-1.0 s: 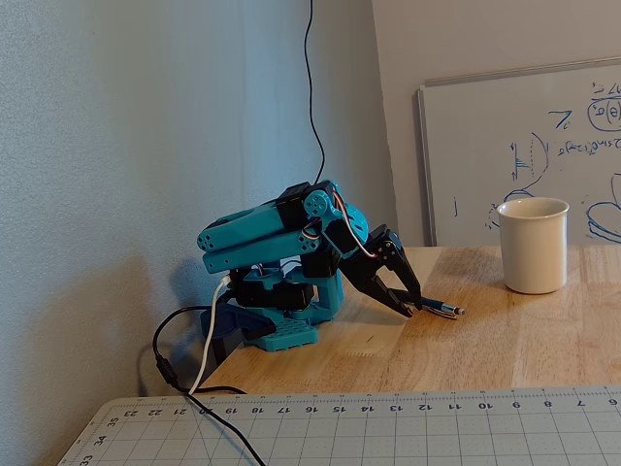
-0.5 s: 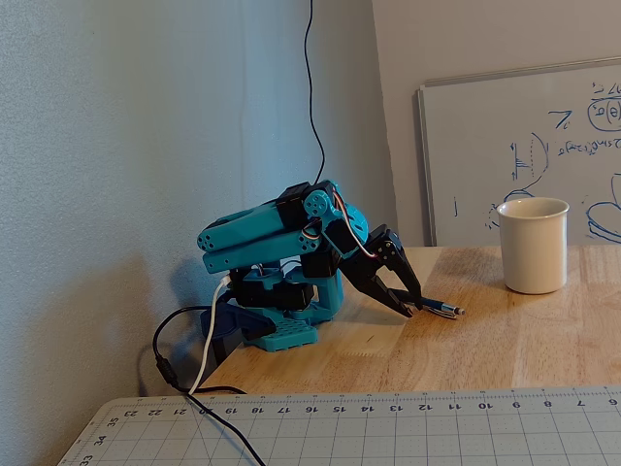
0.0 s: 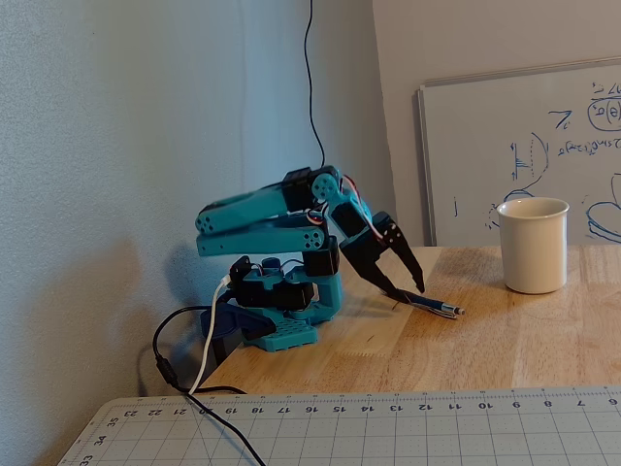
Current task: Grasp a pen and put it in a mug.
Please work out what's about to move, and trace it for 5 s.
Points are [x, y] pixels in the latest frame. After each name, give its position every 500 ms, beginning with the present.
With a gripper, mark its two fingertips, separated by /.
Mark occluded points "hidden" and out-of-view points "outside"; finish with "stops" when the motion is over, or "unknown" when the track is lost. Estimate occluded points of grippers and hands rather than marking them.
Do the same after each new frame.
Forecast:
dark blue pen: [423, 302] [423, 302] [423, 302] [423, 302] [416, 305] [409, 309] [417, 301] [462, 244] [501, 146] [502, 147] [513, 128]
black robot gripper: [408, 302]/[422, 291] [418, 283]/[440, 265] [413, 297]/[434, 281] [408, 310]/[429, 296] [409, 314]/[425, 303] [409, 317]/[421, 310] [419, 306]/[428, 299] [464, 247]/[472, 238] [502, 149]/[500, 135] [503, 137]/[500, 134] [513, 116]/[510, 115]

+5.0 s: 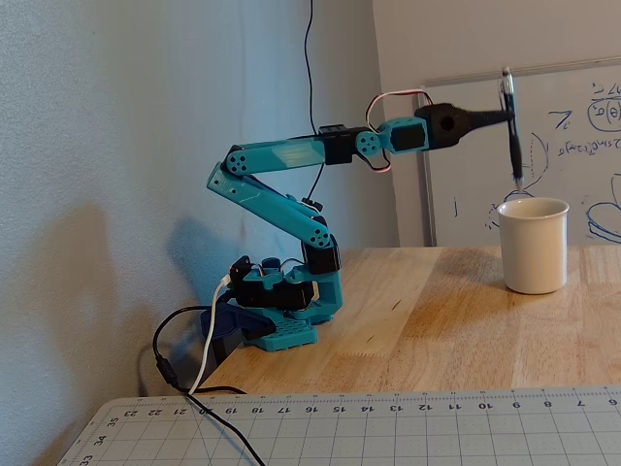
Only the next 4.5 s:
dark blue pen: [513, 128] [523, 164] [530, 191] [537, 215] [541, 230] stops
black robot gripper: [513, 116]/[510, 115] [527, 150]/[523, 147] [523, 155]/[519, 145] [514, 153]/[510, 135] [500, 167]/[497, 147] [478, 206]/[478, 191] [455, 245]/[460, 236] [437, 286]/[442, 280] [415, 312]/[421, 307] [409, 316]/[416, 311]

